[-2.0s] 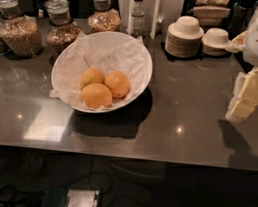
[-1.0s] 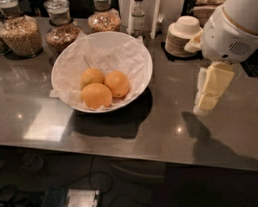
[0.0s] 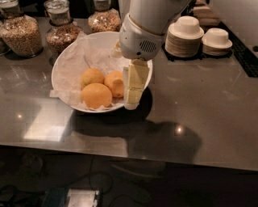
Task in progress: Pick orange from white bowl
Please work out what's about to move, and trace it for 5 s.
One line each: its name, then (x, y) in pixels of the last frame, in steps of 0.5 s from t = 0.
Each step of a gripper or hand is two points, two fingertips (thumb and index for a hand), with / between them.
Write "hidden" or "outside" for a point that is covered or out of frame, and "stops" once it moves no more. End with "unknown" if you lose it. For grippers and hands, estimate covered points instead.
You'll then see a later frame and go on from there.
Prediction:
robot gripper: (130, 107)/(113, 53) (127, 101)/(114, 52) (121, 83)/(118, 49) (117, 71)/(121, 44) (117, 70)/(122, 44) (115, 73)/(120, 48) (113, 76)/(119, 52) (115, 73)/(120, 52) (117, 71)/(122, 51) (120, 60)/(124, 46) (116, 52)/(119, 41)
human hand: outside outside outside outside outside outside (45, 12)/(40, 13) (57, 15)/(52, 15) (69, 17)/(64, 17) (77, 19)/(73, 19) outside

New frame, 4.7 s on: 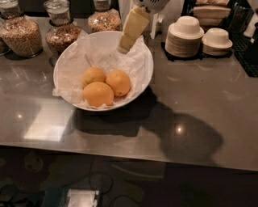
robot gripper: (122, 51)/(125, 40) (114, 53)/(117, 42) (100, 63)/(104, 51) (93, 76)/(97, 62) (102, 87)/(106, 72) (107, 88)/(110, 76) (106, 85)/(108, 75) (105, 83)/(107, 71) (106, 80)/(110, 64) (107, 82)/(112, 61) (109, 78)/(112, 64)

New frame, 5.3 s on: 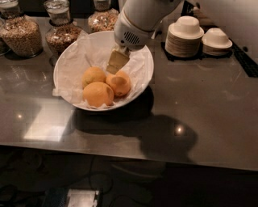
robot gripper: (110, 73)/(112, 68) (108, 72)/(109, 65) (102, 68)/(102, 55) (107, 65)/(104, 48) (119, 65)/(114, 47) (127, 75)/(120, 49) (129, 84)/(120, 57) (124, 87)/(117, 60) (119, 89)/(114, 64) (118, 93)/(115, 66) (118, 97)/(116, 68)

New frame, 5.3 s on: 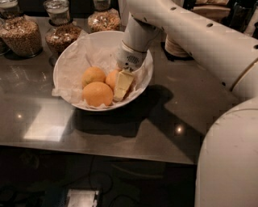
orange with dark blemish: (118, 83) (114, 85) (112, 86) (113, 85) (114, 84) (112, 80) (107, 65) (101, 47) (102, 35) (102, 36) (101, 32)
white paper-lined bowl: (103, 71) (100, 71) (98, 72) stops
large orange: (98, 95) (91, 94) (87, 94) (88, 95) (89, 95) (89, 95) (92, 95) (95, 95) stops
green-tinged orange: (94, 78) (91, 77) (88, 76) (90, 77) stops
robot gripper: (117, 99)/(117, 70) (110, 98)/(110, 69) (106, 95)/(106, 69) (109, 98)/(110, 71) (110, 98)/(113, 71) (109, 95)/(110, 67) (103, 84)/(105, 51) (97, 72)/(97, 29) (96, 66)/(93, 12) (94, 72)/(90, 9) (90, 73)/(86, 4)

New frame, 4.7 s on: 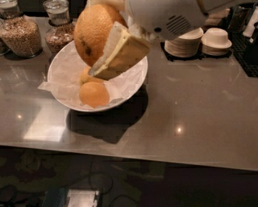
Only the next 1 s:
orange with dark blemish: (102, 36) (96, 33) (83, 34)
robot gripper: (93, 74)/(90, 8) (86, 74)/(82, 4) (73, 78)/(70, 3)

